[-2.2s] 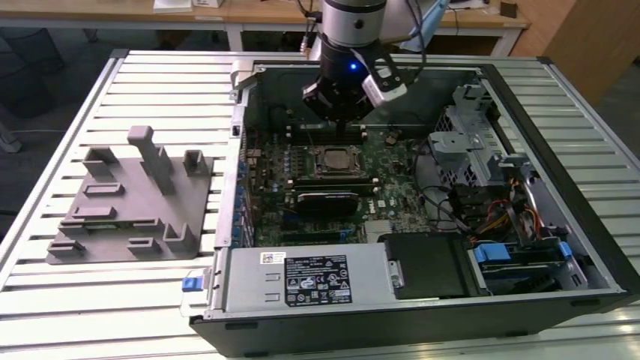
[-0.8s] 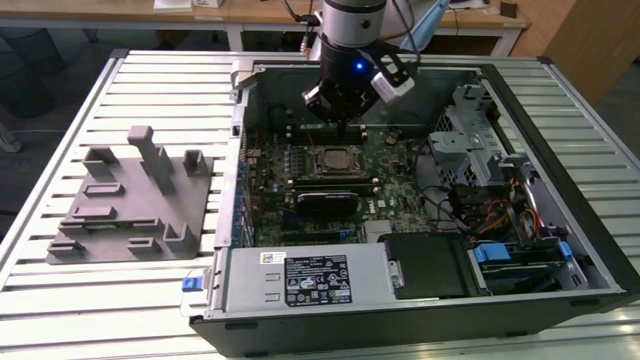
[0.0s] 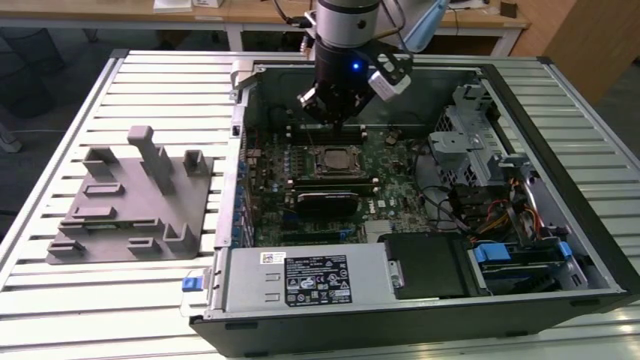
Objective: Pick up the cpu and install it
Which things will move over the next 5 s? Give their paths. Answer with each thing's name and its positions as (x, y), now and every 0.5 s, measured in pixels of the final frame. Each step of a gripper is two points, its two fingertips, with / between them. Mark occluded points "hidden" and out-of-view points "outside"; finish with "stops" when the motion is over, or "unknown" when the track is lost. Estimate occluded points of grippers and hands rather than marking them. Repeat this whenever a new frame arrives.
gripper: (334, 140)/(333, 140) (332, 140)/(332, 140) (332, 141)/(331, 141) (325, 141)/(325, 141) (312, 141)/(312, 142) (307, 141)/(307, 141) (303, 138)/(303, 138) (301, 135)/(301, 135) (301, 132)/(301, 133) (300, 132)/(300, 132) (307, 131)/(306, 131)

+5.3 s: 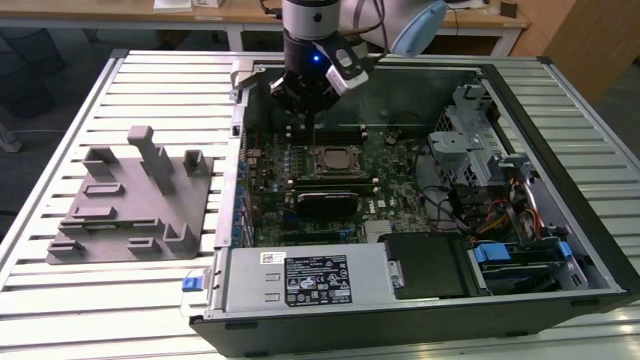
metal CPU socket lever: (314, 137) (319, 138) (325, 139) (330, 140) stops
gripper: (309, 131)/(309, 131) (313, 131)/(313, 131) (316, 133)/(316, 133) (319, 133)/(318, 133) (319, 133)/(319, 133) (322, 135)/(322, 135) (323, 137)/(323, 137) (326, 138)/(326, 138) (328, 138)/(327, 138) stops

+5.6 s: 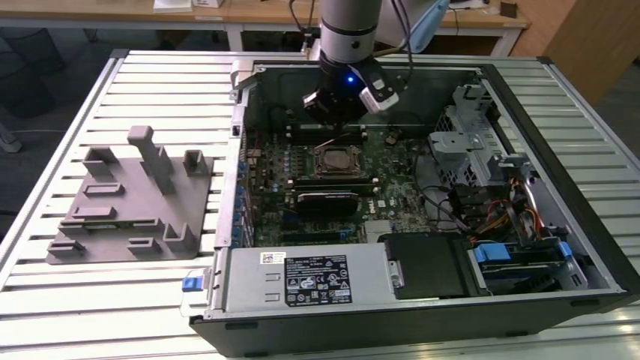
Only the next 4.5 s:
gripper: (335, 140)/(335, 140) (337, 141)/(336, 141) (338, 142)/(338, 142) (340, 144)/(339, 144) (341, 146)/(341, 146) (342, 147)/(341, 147) stops

